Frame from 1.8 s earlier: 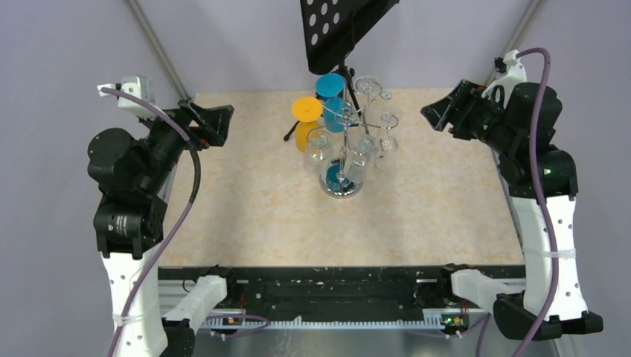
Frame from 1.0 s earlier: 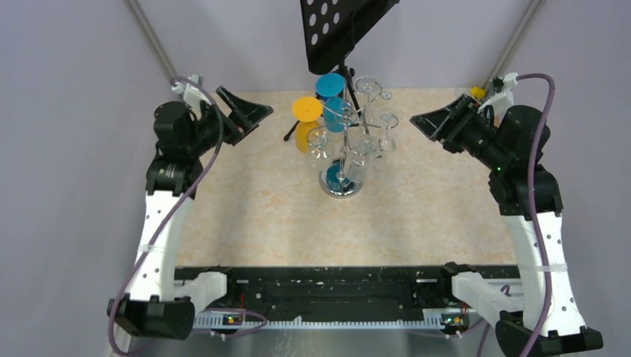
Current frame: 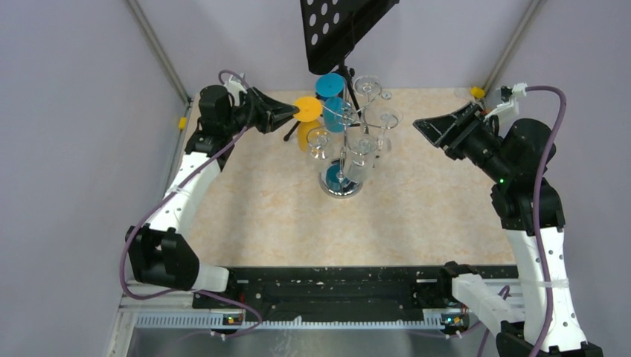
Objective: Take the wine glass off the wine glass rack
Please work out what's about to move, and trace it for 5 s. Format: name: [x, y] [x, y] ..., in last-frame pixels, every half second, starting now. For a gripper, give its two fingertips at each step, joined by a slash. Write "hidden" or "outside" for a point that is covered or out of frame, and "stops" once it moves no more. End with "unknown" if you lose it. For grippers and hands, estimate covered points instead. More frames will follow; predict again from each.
orange wine glass: [308, 124] [308, 117] [304, 111] [306, 112] [310, 119] [303, 133] [289, 120] [281, 109] [296, 100] [304, 101] [315, 100]
robot's left gripper: [297, 110]/[298, 108] [296, 99]/[296, 99] [291, 90]/[291, 90] [295, 88]/[295, 88] [300, 104]/[300, 104] [292, 117]/[292, 117] [256, 109]/[256, 109] [251, 102]/[251, 102] [248, 90]/[248, 90] [254, 92]/[254, 92] [254, 91]/[252, 91]
robot's right gripper: [416, 121]/[426, 128] [417, 121]/[426, 127] [417, 121]/[427, 128] [416, 122]/[427, 130] [415, 121]/[428, 130] [413, 125]/[425, 134] [402, 124]/[411, 132] [368, 122]/[373, 122] [356, 110]/[352, 107] [350, 108]/[341, 105] [352, 110]/[352, 110]

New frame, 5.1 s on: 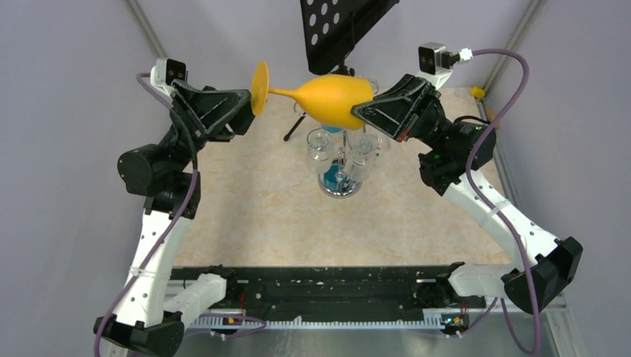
orange wine glass: [320, 99] [388, 72] [453, 91] [444, 129] [432, 149] [427, 154] stops
robot's left gripper: [263, 94]/[248, 91] [272, 100]/[262, 94] [274, 114]/[284, 104] [264, 125]/[281, 116] [262, 129]/[281, 123] [264, 131]/[283, 125] [264, 130]/[284, 124] [283, 138]/[294, 131] [305, 137]/[311, 131] [310, 126]/[316, 122] [315, 132]/[321, 128]
robot's right gripper: [352, 109]/[352, 109] [399, 90]/[399, 90] [448, 98]/[448, 98] [442, 126]/[442, 126] [416, 148]/[416, 148] [416, 144]/[420, 145] [415, 132]/[424, 133] [422, 115]/[433, 118] [421, 123]/[423, 125] stops

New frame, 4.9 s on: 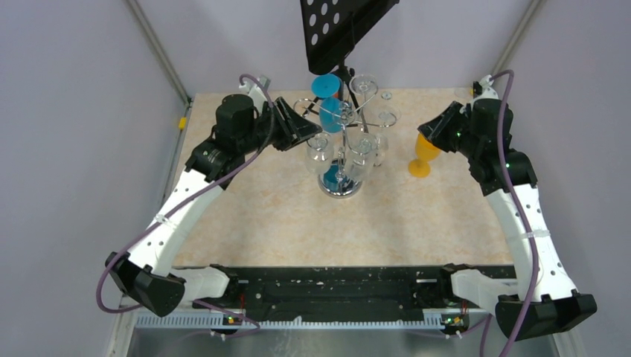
clear wine glass: [318, 154] [318, 154] [318, 154] [316, 154] [311, 153] [311, 147] [317, 142] [327, 144] [331, 148] [331, 157] [333, 166]
robot's left gripper: [314, 132]/[321, 127] [316, 139]/[321, 134] [321, 142]/[324, 139] [318, 139]/[318, 139] [313, 140]/[313, 140] [308, 130]/[308, 130] [319, 127]/[319, 127] [326, 129]/[326, 129] [332, 134]/[332, 134] [330, 142]/[330, 142] [328, 160]/[328, 160]

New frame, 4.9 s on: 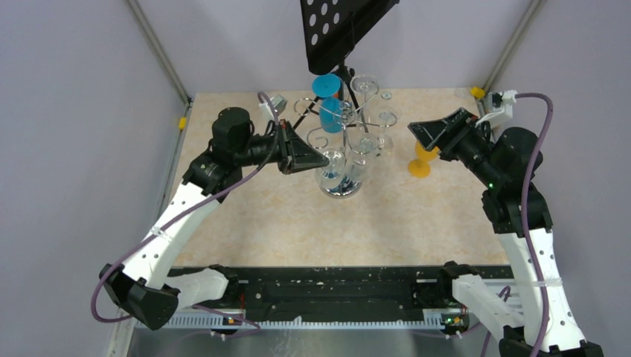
clear wine glass: [332, 170] [336, 140] [347, 113] [357, 98] [361, 96] [365, 97] [415, 83] [458, 104] [466, 149] [467, 164] [460, 164]
robot's left gripper: [328, 159]/[328, 159] [323, 145]/[323, 145] [332, 104]/[332, 104] [327, 97]/[327, 97] [324, 91]/[324, 91] [331, 94]/[316, 88] [334, 111]/[314, 107] [322, 123]/[333, 126] [310, 134]/[329, 137] [298, 133]/[319, 138] [296, 129]/[319, 131]
robot's right gripper: [412, 123]/[426, 129] [404, 119]/[410, 119] [382, 122]/[378, 119] [378, 115]/[372, 111] [382, 112]/[379, 109] [387, 113]/[387, 113] [409, 97]/[409, 97] [458, 103]/[458, 103] [469, 144]/[469, 144] [461, 165]/[461, 165] [456, 158]/[456, 158]

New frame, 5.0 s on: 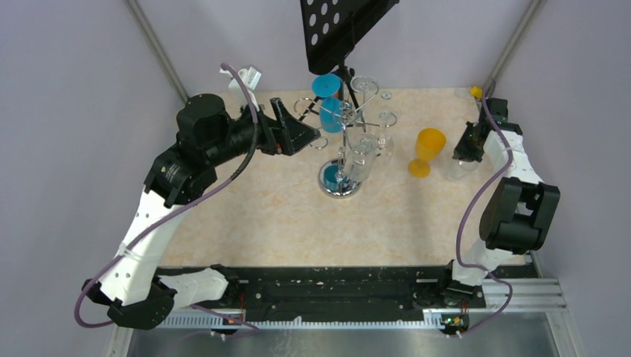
clear wine glass: [361, 159] [361, 159] [361, 159] [361, 159] [361, 159] [361, 159] [363, 157] [367, 154] [361, 154] [356, 152] [358, 142]
robot's right gripper: [456, 157]/[456, 157] [454, 148]/[462, 152] [438, 121]/[447, 126] [398, 120]/[402, 128] [378, 134]/[380, 144] [373, 131]/[374, 137] [371, 136]/[371, 136] [373, 133]/[373, 133] [366, 138]/[366, 138] [361, 131]/[361, 131] [366, 126]/[366, 126]

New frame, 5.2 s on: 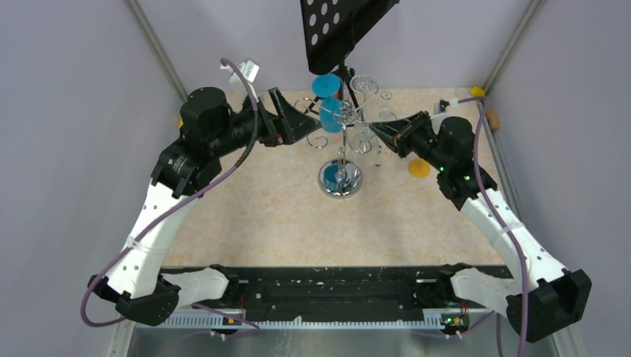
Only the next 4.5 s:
clear wine glass: [362, 136] [377, 145] [389, 161] [386, 164] [384, 162] [382, 152] [383, 134] [386, 119] [391, 111] [418, 112]
robot's left gripper: [299, 123]/[320, 122] [312, 128]/[327, 125] [361, 148]/[370, 142] [377, 153]/[383, 147] [382, 150]/[383, 149] [385, 149]/[385, 148] [370, 114]/[370, 113] [365, 96]/[365, 95] [364, 91]/[361, 87] [340, 106]/[337, 89]
robot's right gripper: [372, 125]/[372, 125] [386, 133]/[386, 133] [401, 145]/[401, 145] [393, 146]/[393, 146] [391, 145]/[391, 145] [398, 136]/[400, 147] [416, 139]/[415, 149] [405, 126]/[399, 126] [406, 126]/[406, 125] [424, 113]/[424, 113]

